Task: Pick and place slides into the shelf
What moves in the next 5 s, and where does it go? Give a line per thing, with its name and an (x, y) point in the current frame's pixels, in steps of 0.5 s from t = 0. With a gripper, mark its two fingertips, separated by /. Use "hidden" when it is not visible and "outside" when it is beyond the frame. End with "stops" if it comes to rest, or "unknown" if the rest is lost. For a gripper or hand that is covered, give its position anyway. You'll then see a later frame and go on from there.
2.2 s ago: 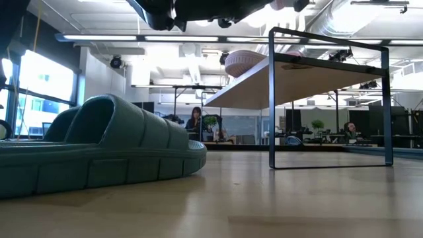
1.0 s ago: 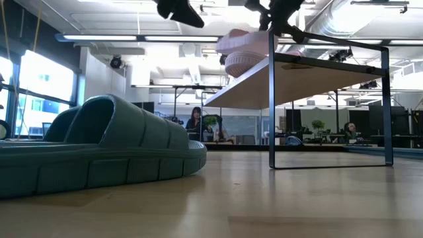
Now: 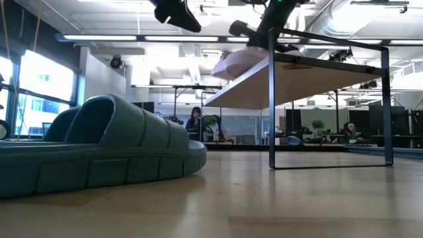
pink slide sandal: (242, 65) (238, 74) (235, 79) (235, 79) (235, 79) (235, 79) (236, 77) (233, 59) (220, 35) (221, 55) (227, 64)
robot's left gripper: (201, 28)/(200, 32) (201, 30)/(201, 34) (202, 46)/(203, 52) (215, 55)/(216, 64) (218, 57)/(220, 68) (225, 65)/(227, 76) (225, 72)/(225, 74) (227, 40)/(227, 40) (225, 22)/(225, 22) (238, 44)/(238, 44) (245, 54)/(245, 55)
robot's right gripper: (252, 66)/(252, 66) (248, 72)/(249, 72) (242, 75)/(247, 77) (238, 73)/(246, 76) (241, 55)/(249, 59) (247, 31)/(255, 36) (249, 30)/(257, 33) (258, 15)/(265, 19) outside (323, 18)/(323, 18) (336, 60)/(336, 60)

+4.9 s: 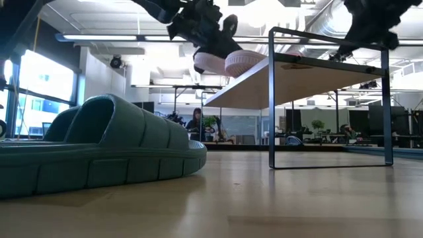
pink slide sandal: (226, 63) (229, 64) (228, 70) (226, 76) stops
robot's left gripper: (245, 55)/(245, 55) (250, 54)/(250, 54) (253, 61)/(253, 61) (249, 66)/(249, 66) (252, 60)/(249, 63) (249, 29)/(241, 33) (281, 9)/(273, 18) (286, 42)/(277, 50) (294, 46)/(287, 52) (287, 53)/(287, 54) (286, 56)/(285, 56)
robot's right gripper: (338, 55)/(338, 55) (331, 77)/(331, 77) (321, 83)/(321, 83) (324, 73)/(324, 73) (324, 72)/(324, 72) (325, 66)/(325, 66) (331, 59)/(331, 59) stops

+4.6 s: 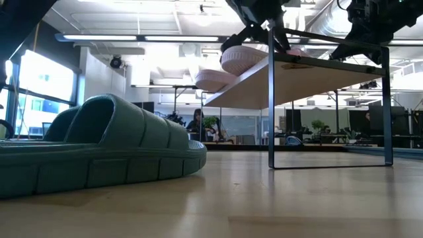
robot's left gripper: (286, 55)/(286, 55) (287, 55)/(286, 55) (287, 54)/(286, 54) (292, 48)/(282, 57) (293, 39)/(277, 53) (258, 47)/(245, 56) (262, 55)/(253, 63) (264, 67)/(256, 73) (262, 68)/(261, 69) (269, 63)/(269, 64) (270, 63)/(268, 64)

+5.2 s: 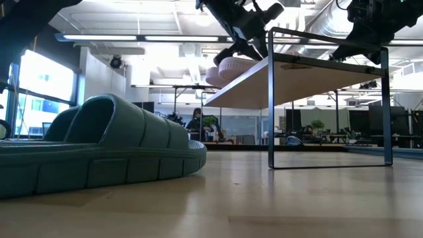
robot's left gripper: (269, 63)/(268, 65) (270, 63)/(268, 65) (272, 62)/(266, 67) (271, 60)/(261, 69) (265, 64)/(254, 72) (255, 47)/(246, 54) (216, 34)/(210, 38) (202, 42)/(196, 42) (200, 62)/(197, 60) (171, 65)/(171, 65) (137, 107)/(137, 107)
robot's right gripper: (333, 59)/(333, 59) (333, 59)/(333, 59) (333, 59)/(333, 59) (333, 59)/(333, 59) (333, 59)/(333, 59) (333, 58)/(333, 58) (334, 58)/(334, 58) (336, 55)/(336, 55) stops

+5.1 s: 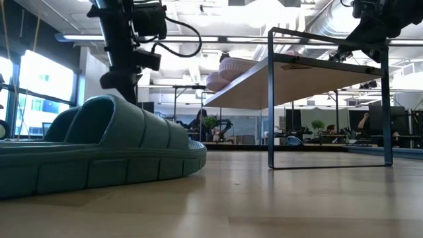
green slide sandal: hidden hidden hidden hidden hidden hidden (157, 135) (156, 133) (159, 134) (178, 138) (196, 141)
robot's left gripper: (135, 105)/(135, 106) (128, 106)/(123, 110) (121, 121)/(116, 128) (125, 125)/(122, 130) (121, 128)/(120, 129) (146, 130)/(146, 130) (146, 129)/(146, 130) (140, 115)/(140, 115) (145, 115)/(145, 115) (158, 122)/(158, 122) (164, 120)/(164, 120)

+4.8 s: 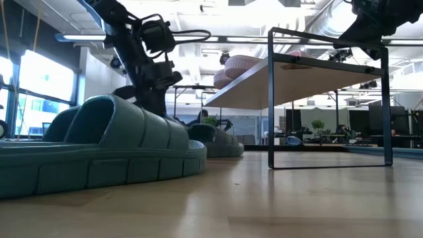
robot's left gripper: (165, 120)/(165, 120) (169, 118)/(169, 118) (170, 123)/(169, 124) (172, 122)/(165, 126) (165, 106)/(159, 109) (128, 105)/(127, 104) (105, 122)/(105, 122) (111, 141)/(111, 141) (139, 137)/(139, 137) (141, 144)/(141, 144) (127, 143)/(127, 143)
robot's right gripper: (333, 49)/(333, 49) (332, 49)/(332, 49) (332, 49)/(332, 49) (332, 49)/(332, 49) (332, 49)/(332, 49) (335, 51)/(335, 51) (338, 52)/(338, 52) stops

